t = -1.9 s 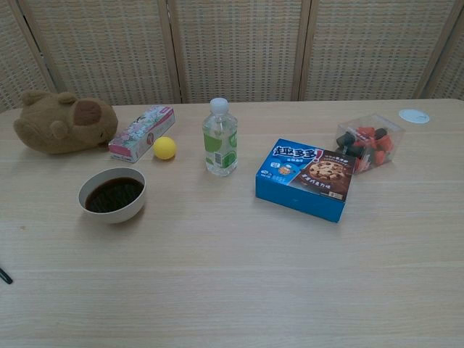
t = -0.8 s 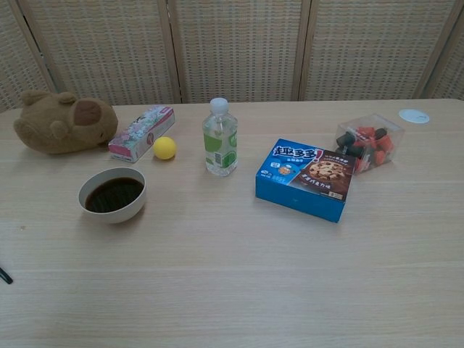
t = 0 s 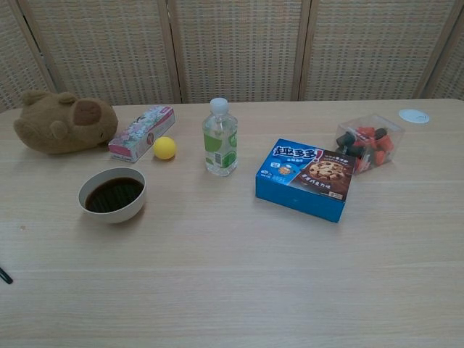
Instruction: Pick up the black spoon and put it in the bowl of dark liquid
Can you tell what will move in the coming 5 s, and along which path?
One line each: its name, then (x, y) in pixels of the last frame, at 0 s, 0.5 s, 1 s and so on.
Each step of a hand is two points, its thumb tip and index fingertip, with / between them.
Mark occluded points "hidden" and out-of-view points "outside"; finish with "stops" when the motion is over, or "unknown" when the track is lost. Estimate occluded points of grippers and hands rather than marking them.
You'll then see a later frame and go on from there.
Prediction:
black plastic spoon: (4, 275) (4, 275) (4, 275) (3, 258) (3, 257) (2, 257) (0, 245) (0, 244) (0, 245) (7, 247) (29, 248)
five-fingered robot hand: outside outside outside outside (0, 265)/(29, 226) (0, 285)/(15, 251) outside outside outside outside (0, 283)/(24, 250)

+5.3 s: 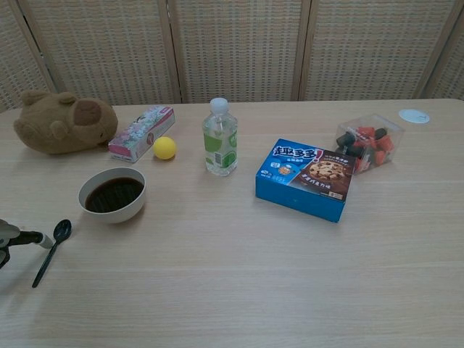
black plastic spoon: (54, 246) (66, 252) (66, 252) (66, 252) (60, 248) (53, 242) stops
five-fingered robot hand: (0, 279)/(51, 246) (0, 286)/(65, 252) (0, 301)/(74, 269) (0, 300)/(64, 275) (0, 289)/(48, 265) (0, 274)/(30, 248) (0, 248)/(24, 217) (0, 224)/(13, 195) (2, 231)/(10, 208) (3, 231)/(8, 222) (7, 234)/(11, 230)

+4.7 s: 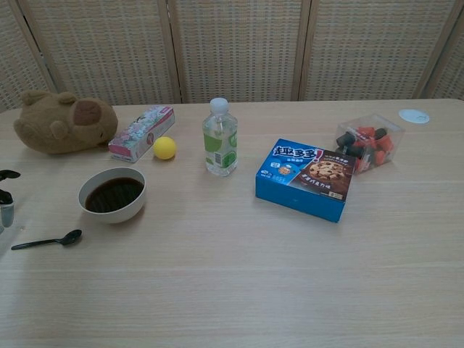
black plastic spoon: (54, 241) (54, 241) (54, 241) (54, 241) (54, 241) (54, 241) (54, 241) (54, 241) (53, 242) (53, 229) (49, 192)
five-fingered robot hand: (3, 228)/(7, 225) (9, 237)/(13, 233) (16, 245)/(22, 236) (22, 248)/(29, 238) (24, 249)/(30, 240) (25, 249)/(31, 241) (26, 249)/(31, 241) (27, 248)/(33, 242) (28, 247)/(33, 242) (28, 231)/(33, 225) (22, 188)/(28, 183)

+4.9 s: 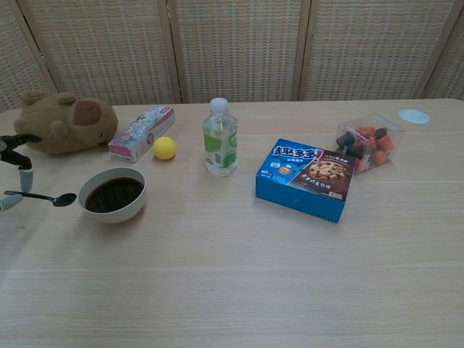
black plastic spoon: (48, 198) (53, 167) (77, 169) (99, 174) (117, 183) (122, 177) (116, 176) (121, 180) (116, 180) (110, 182) (115, 182)
five-fingered robot hand: (20, 196)/(26, 191) (28, 154)/(36, 150) (59, 150)/(67, 146) (87, 151)/(95, 146) (108, 161)/(116, 155) (115, 157)/(123, 151) (109, 158)/(117, 152) (115, 162)/(123, 156) (109, 161)/(117, 154) (103, 164)/(110, 157) (107, 164)/(114, 158)

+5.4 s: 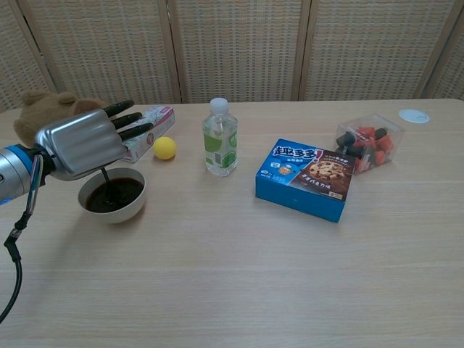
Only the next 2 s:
black plastic spoon: (107, 179) (104, 182) (105, 184) (106, 188) (108, 189)
five-fingered robot hand: (96, 159)/(104, 153) (90, 162)/(99, 154) (82, 169)/(104, 148) (66, 169)/(110, 128) (13, 177)/(46, 109)

